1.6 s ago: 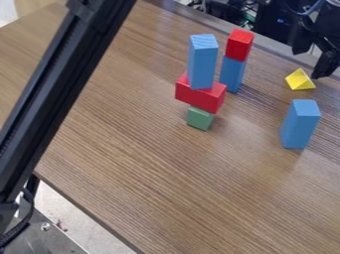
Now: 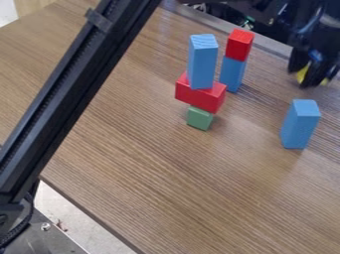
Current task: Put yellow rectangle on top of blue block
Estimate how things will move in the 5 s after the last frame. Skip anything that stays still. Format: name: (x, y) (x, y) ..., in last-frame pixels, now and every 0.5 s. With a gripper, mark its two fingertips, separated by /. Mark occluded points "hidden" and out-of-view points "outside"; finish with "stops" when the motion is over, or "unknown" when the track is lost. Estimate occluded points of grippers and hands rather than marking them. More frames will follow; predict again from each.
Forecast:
yellow triangular block: (310, 76) (328, 42) (325, 46) (322, 52) (319, 57) (314, 74) (306, 87) (305, 91) (304, 94) (304, 95) (303, 98)
black robot gripper: (291, 71)/(303, 86) (310, 40)/(322, 55) (305, 40)/(318, 55) (301, 46)/(315, 62) (297, 51)/(311, 70) (290, 70)/(308, 90) (283, 83)/(300, 104) (282, 87)/(299, 108) (281, 90)/(298, 111) (281, 91)/(297, 112) (280, 94)/(297, 115)

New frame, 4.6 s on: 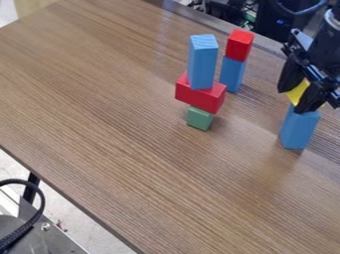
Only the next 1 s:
black robot gripper: (280, 91)/(297, 112) (280, 94)/(297, 115) (277, 90)/(303, 123)

